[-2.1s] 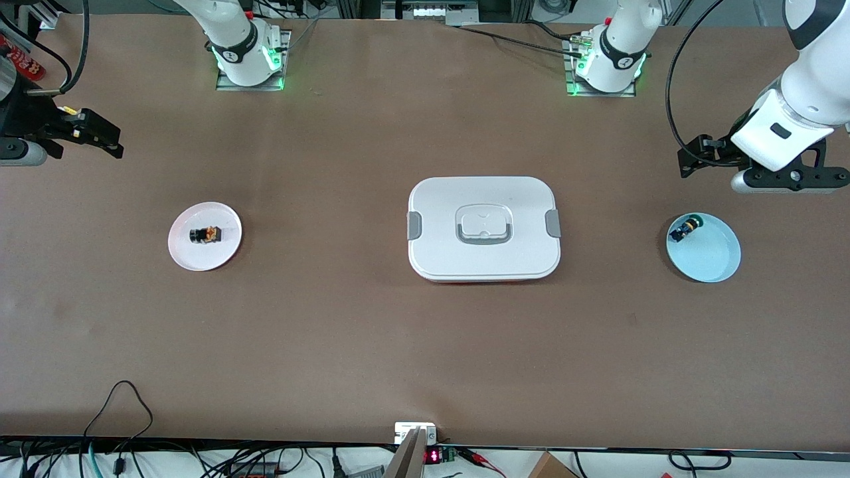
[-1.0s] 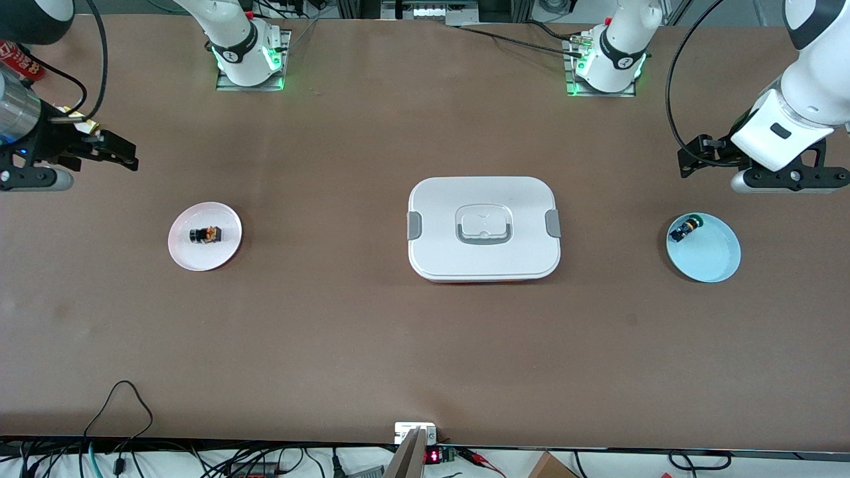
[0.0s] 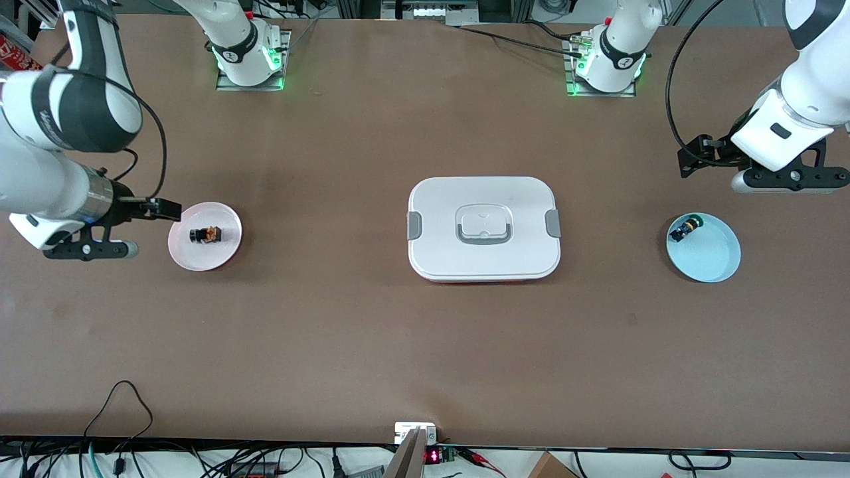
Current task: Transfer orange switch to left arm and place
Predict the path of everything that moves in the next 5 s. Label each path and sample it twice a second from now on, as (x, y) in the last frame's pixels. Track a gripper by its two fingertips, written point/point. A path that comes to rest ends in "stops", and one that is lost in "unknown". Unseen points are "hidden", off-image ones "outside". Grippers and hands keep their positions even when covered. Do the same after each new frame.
orange and black switch: (205, 235) (205, 235) (205, 235) (205, 235) (205, 235) (205, 235) (205, 234) (205, 234) (199, 236) (212, 237) (242, 235)
robot's left gripper: (683, 173)/(736, 174) (683, 173)/(736, 174) (683, 173)/(737, 174) (683, 173)/(737, 174) (683, 173)/(737, 174) (683, 173)/(737, 173) (683, 173)/(737, 173) (683, 173)/(737, 173) (683, 173)/(737, 173) (681, 168)/(734, 168) (661, 157)/(708, 161)
robot's right gripper: (124, 218)/(171, 218) (146, 238)/(187, 239) (151, 242)/(191, 243) (166, 242)/(203, 243) (176, 240)/(211, 240) (181, 241)/(216, 238) (184, 238)/(217, 234) (188, 241)/(215, 236) (170, 249)/(200, 239) (180, 250)/(208, 230) (236, 253)/(255, 223)

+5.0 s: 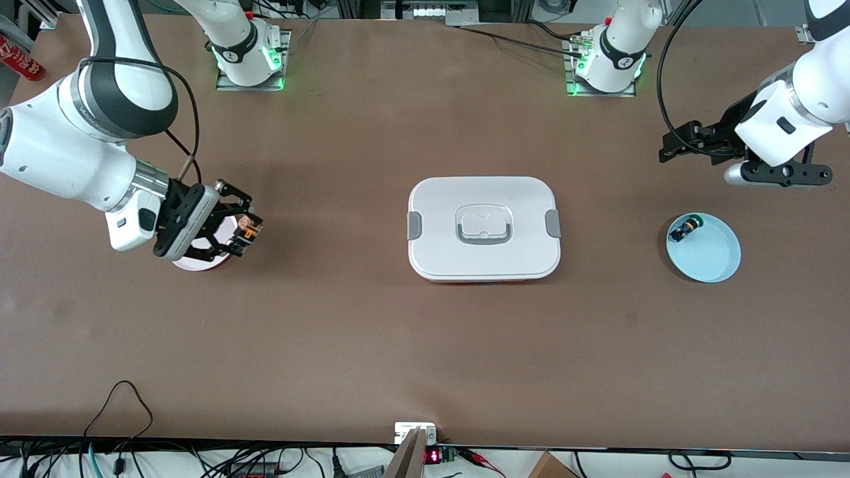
orange and black switch: (243, 235) (301, 218) (366, 179) (406, 164) (419, 159) (427, 156) (433, 154) (436, 154) stops
robot's left gripper: (661, 157)/(708, 160) (635, 145)/(672, 151) (576, 149)/(593, 157) (512, 185)/(511, 187) (472, 162)/(470, 166) (462, 143)/(461, 151) (436, 140)/(441, 150) (433, 142)/(436, 150) (432, 144)/(434, 149) stops
robot's right gripper: (238, 253)/(257, 223) (305, 238)/(316, 201) (376, 197)/(380, 157) (419, 182)/(419, 141) (432, 180)/(431, 139) (443, 173)/(441, 132) (445, 170)/(444, 130) (449, 170)/(447, 130) (449, 171)/(447, 131) (445, 177)/(443, 124) (435, 186)/(434, 132)

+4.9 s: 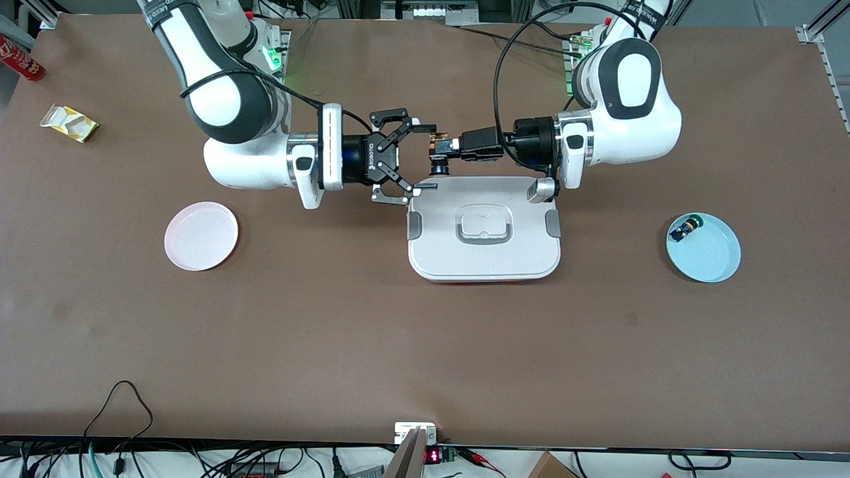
orange and black switch: (440, 157) (453, 162) (499, 177) (546, 194) (578, 203) hidden hidden hidden hidden (704, 260) (704, 260)
robot's left gripper: (436, 148)/(437, 153) (448, 154)/(454, 162) (471, 167)/(479, 175) (538, 180)/(549, 189) (596, 200)/(609, 212) (642, 214)/(652, 229) (694, 233)/(700, 248) (715, 243)/(718, 258) (709, 249)/(712, 264) (707, 251)/(710, 270) (712, 240)/(716, 275)
robot's right gripper: (438, 183)/(437, 130) (407, 194)/(404, 142) (358, 202)/(352, 150) (345, 189)/(344, 139) (315, 188)/(331, 153) (248, 195)/(285, 182) (148, 188)/(198, 186) (81, 183)/(131, 191) (98, 174)/(149, 181) (91, 179)/(141, 181) (83, 169)/(137, 170)

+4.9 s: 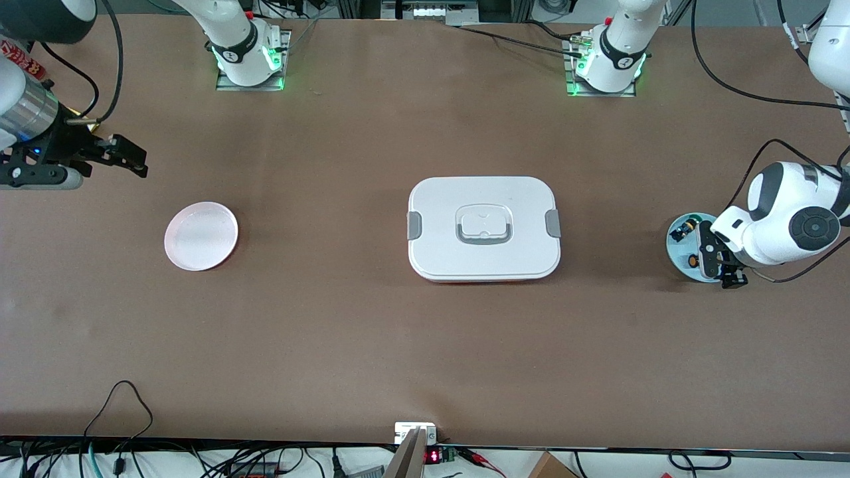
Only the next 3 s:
robot's left gripper: (711, 242)/(716, 277) (711, 217)/(717, 256) (702, 182)/(726, 217) (674, 178)/(714, 202) (669, 200)/(717, 203) (684, 170)/(732, 172) (685, 173)/(736, 176)

